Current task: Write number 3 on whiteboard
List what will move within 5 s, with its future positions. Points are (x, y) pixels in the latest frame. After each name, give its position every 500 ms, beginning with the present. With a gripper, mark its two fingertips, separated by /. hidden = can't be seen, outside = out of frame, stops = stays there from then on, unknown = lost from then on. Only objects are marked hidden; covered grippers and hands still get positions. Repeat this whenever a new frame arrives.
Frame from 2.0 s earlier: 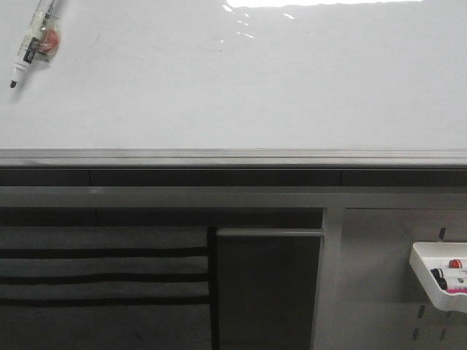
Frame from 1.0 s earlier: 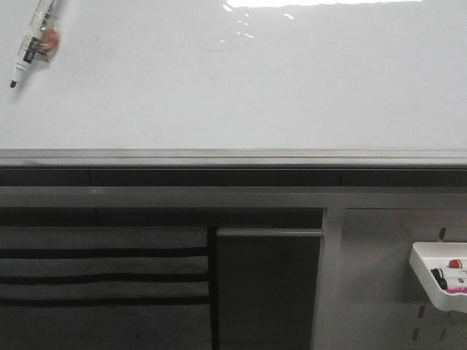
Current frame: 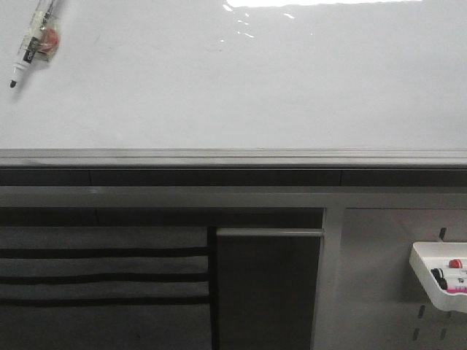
whiteboard marker with taped red magnet: (36, 36) (36, 36) (36, 36) (36, 36) (36, 36) (36, 36) (36, 36) (37, 36) (46, 37) (66, 41) (87, 44)
left gripper: outside outside outside outside outside outside outside (48, 68)/(47, 49) (41, 73)/(47, 57) (38, 98)/(46, 72) (34, 123)/(45, 88)

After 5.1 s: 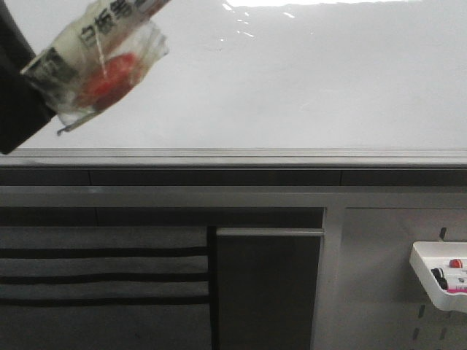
whiteboard marker with taped red magnet: (91, 45) (95, 0) (94, 0) (94, 0) (96, 0) (150, 0) (285, 12) (401, 18) (320, 6) (291, 22) (298, 41)
left gripper: (33, 128)/(45, 91) (42, 79)/(60, 64) (41, 79)/(59, 65) (39, 81)/(57, 68) (39, 82)/(57, 69) (19, 41)/(41, 27) outside outside outside outside outside
right gripper: outside outside outside outside outside outside outside (435, 11)/(454, 22) (312, 2)/(320, 1) (308, 14)/(318, 14) (301, 33)/(316, 35)

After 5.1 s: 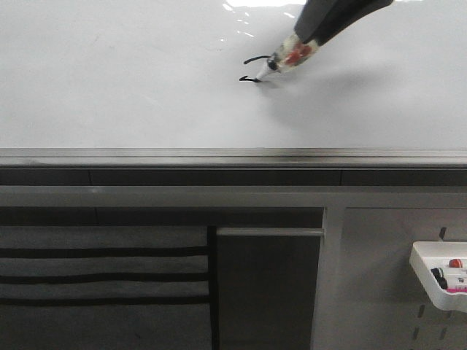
whiteboard marker with taped red magnet: (300, 45) (334, 42) (369, 39) (389, 40) (356, 53) (227, 41) (182, 7) (179, 0) (179, 0) (180, 0) (186, 0)
left gripper: outside outside outside outside (62, 74)/(67, 50) (90, 79)/(104, 45) (100, 77)/(107, 29) (108, 66)/(116, 26) (113, 56)/(126, 37) (114, 55)/(128, 41) (122, 46)/(135, 31)
right gripper: (299, 36)/(315, 39) (340, 33)/(357, 38) (380, 29)/(400, 36) (406, 29)/(427, 36) (370, 47)/(393, 44) (242, 34)/(264, 27) outside outside outside outside outside

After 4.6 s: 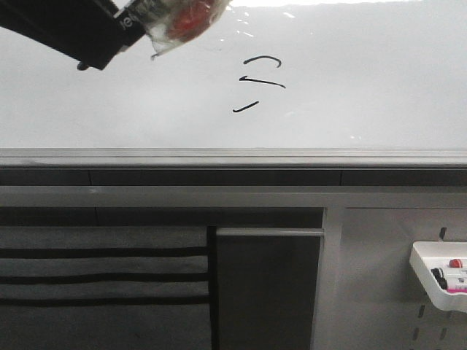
whiteboard marker with taped red magnet: (180, 0) (188, 0) (112, 0) (77, 27) (69, 45) (77, 49) (77, 51) (75, 55) stops
left gripper: (114, 55)/(128, 41) (124, 44)/(136, 29) (88, 10)/(88, 5) (64, 53)/(63, 16) (66, 85)/(68, 41) (70, 93)/(71, 49) outside outside outside outside outside

